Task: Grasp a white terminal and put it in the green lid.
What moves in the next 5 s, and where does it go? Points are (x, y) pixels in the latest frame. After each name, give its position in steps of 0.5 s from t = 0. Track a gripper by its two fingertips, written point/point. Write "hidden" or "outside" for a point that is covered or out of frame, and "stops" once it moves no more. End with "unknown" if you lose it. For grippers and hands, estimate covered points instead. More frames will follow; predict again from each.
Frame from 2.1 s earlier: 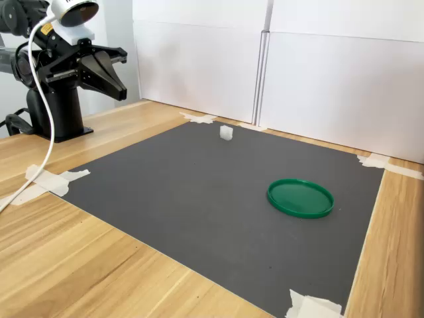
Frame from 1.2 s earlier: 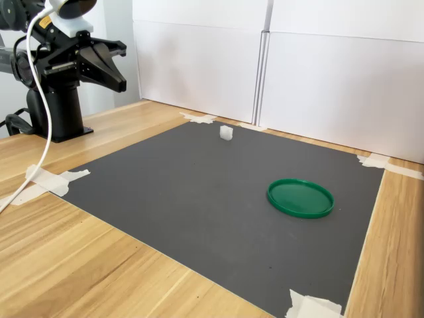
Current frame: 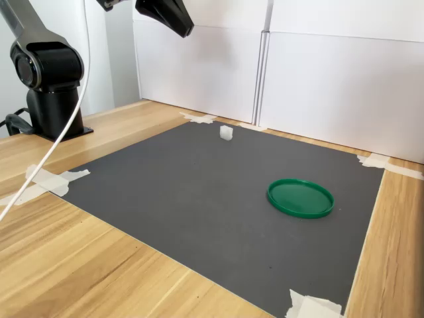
gripper: (195, 36)/(195, 36) (222, 37)/(222, 37) (243, 38)/(243, 38) (224, 57)/(225, 57) (213, 71)/(230, 76) (214, 81)/(224, 92) (228, 89)/(227, 105) (226, 102)/(215, 120) (237, 109)/(226, 127) (237, 111)/(220, 129) (234, 118)/(217, 135)

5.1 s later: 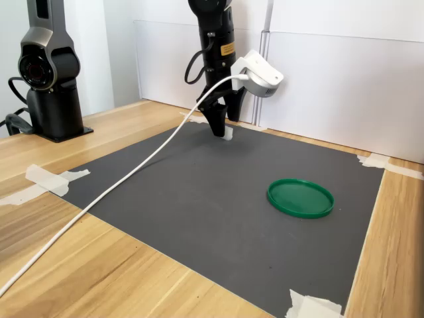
white terminal block: (227, 133) (227, 133) (227, 133) (236, 124) (263, 105) (276, 117) (291, 150) (301, 170) (308, 181) (311, 191) (311, 191)
gripper: (234, 118)/(218, 134) (232, 125)/(220, 137) (229, 131)/(220, 139) (226, 133)/(224, 135) (266, 101)/(263, 104) (274, 121)/(271, 124) (288, 160)/(287, 164) (296, 174)/(295, 178) (306, 172)/(303, 184) (322, 147)/(318, 159) (318, 16)/(318, 16)

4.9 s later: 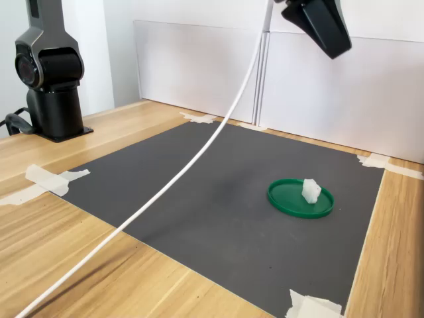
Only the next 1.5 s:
gripper: (335, 44)/(334, 44) outside outside (133, 71)/(133, 71)

